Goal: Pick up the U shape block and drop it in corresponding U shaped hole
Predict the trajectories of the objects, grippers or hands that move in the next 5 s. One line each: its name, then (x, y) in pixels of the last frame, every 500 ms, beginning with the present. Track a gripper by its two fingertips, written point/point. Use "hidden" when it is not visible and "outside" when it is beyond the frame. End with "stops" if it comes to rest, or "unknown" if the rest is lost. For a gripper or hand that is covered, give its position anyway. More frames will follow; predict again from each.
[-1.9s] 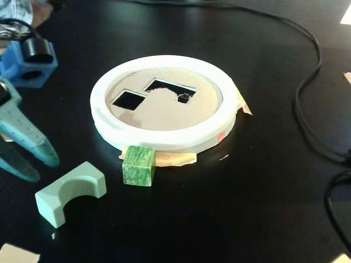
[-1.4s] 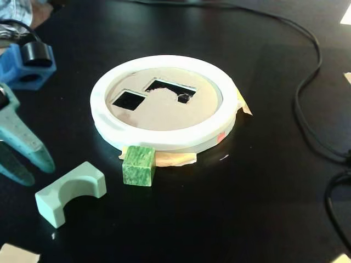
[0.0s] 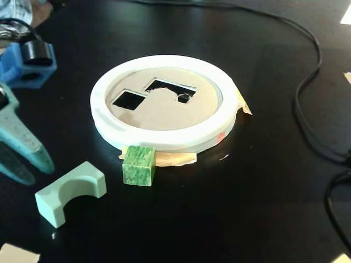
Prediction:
mint green U-shaped block: (70, 192) (70, 192) (70, 192) (70, 192) (60, 183) (50, 174) (61, 164) (70, 128) (114, 58) (156, 62) (159, 68)
gripper: (50, 195)/(36, 199) (50, 180)/(44, 181) (15, 159)/outside (34, 152)/(10, 130) (38, 170)/(14, 146) (37, 169)/(35, 166) (38, 168)/(38, 168) (49, 139)/(49, 139) (98, 71)/(98, 71) (148, 74)/(148, 74) (150, 69)/(150, 69)

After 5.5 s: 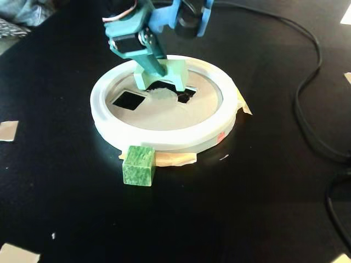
mint green U-shaped block: (162, 73) (166, 75) (170, 77) (170, 76) (169, 75) (169, 83) stops
gripper: (148, 83)/(148, 83) (157, 88)/(157, 88) (161, 86)/(161, 86) (160, 87)/(160, 87) (158, 84)/(158, 84) (159, 86)/(162, 72) (177, 67)/(167, 55) (151, 35)/(134, 14) (165, 22)/outside (170, 53)/(166, 25) (177, 59)/(174, 31)

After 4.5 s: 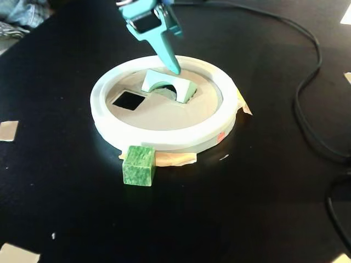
gripper: (170, 53)/(166, 25) (177, 59)/(174, 31) (168, 60)/(164, 32) (170, 64)/(164, 37) (153, 73)/(148, 47) (159, 70)/(153, 44) (172, 33)/(162, 7) (182, 39)/(153, 28) (119, 98)/(65, 93) (31, 36)/outside (28, 109)/(2, 128)

